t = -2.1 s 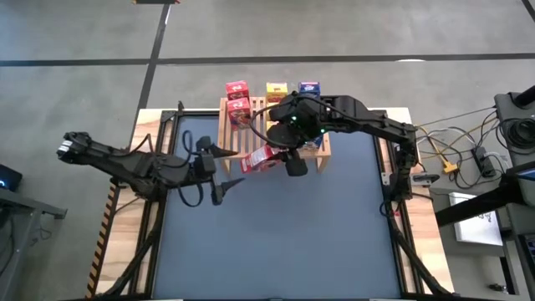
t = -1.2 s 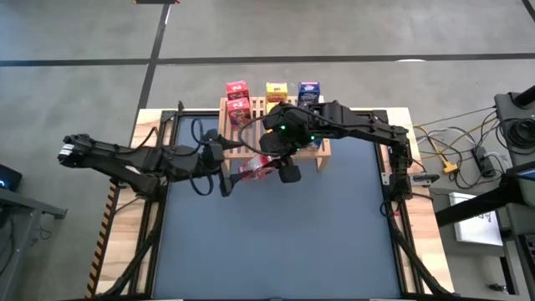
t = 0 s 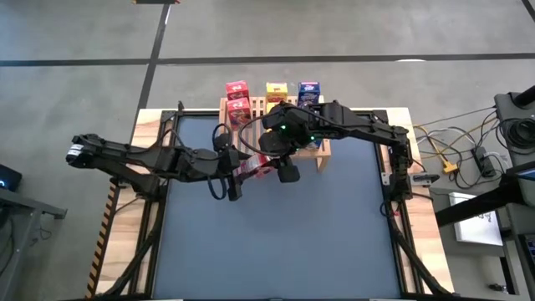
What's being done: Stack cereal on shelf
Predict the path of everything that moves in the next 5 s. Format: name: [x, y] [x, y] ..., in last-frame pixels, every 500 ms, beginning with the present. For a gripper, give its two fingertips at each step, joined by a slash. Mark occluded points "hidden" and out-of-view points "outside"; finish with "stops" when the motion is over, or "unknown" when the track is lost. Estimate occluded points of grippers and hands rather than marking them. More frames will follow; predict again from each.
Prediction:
red cereal box: [255, 166] [255, 166] [254, 161] [239, 148] [238, 141] [241, 138] stops
robot's left gripper: [254, 157]/[257, 170] [254, 159]/[257, 169] [250, 157]/[252, 167] [235, 145]/[237, 155] [233, 134]/[233, 143] [239, 131]/[239, 139] [239, 132]/[240, 140] [239, 131]/[241, 142] [232, 131]/[234, 144] [213, 131]/[213, 145] [202, 134]/[202, 142]
robot's right gripper: [264, 166]/[261, 157] [264, 167]/[260, 155] [271, 160]/[267, 143] [295, 156]/[289, 138] [303, 173]/[298, 155] [316, 172]/[313, 154] [321, 173]/[317, 155] [318, 174]/[315, 156] [319, 172]/[316, 154] [332, 165]/[331, 148] [350, 154]/[352, 139]

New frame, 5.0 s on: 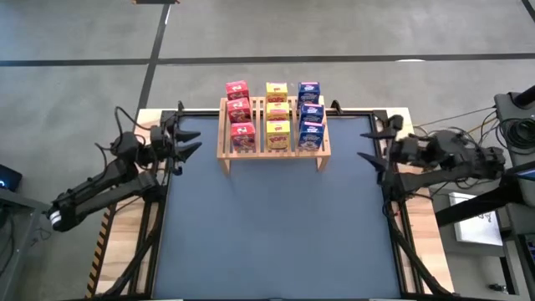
robot's left gripper: [202, 134]/[202, 142] [201, 146]/[201, 146] [204, 153]/[204, 153] [207, 160]/[207, 160] [208, 155]/[208, 155] stops
robot's right gripper: [350, 154]/[352, 139] [359, 149]/[363, 136] [355, 150]/[358, 141] [347, 155]/[347, 153] [343, 158]/[343, 158] stops

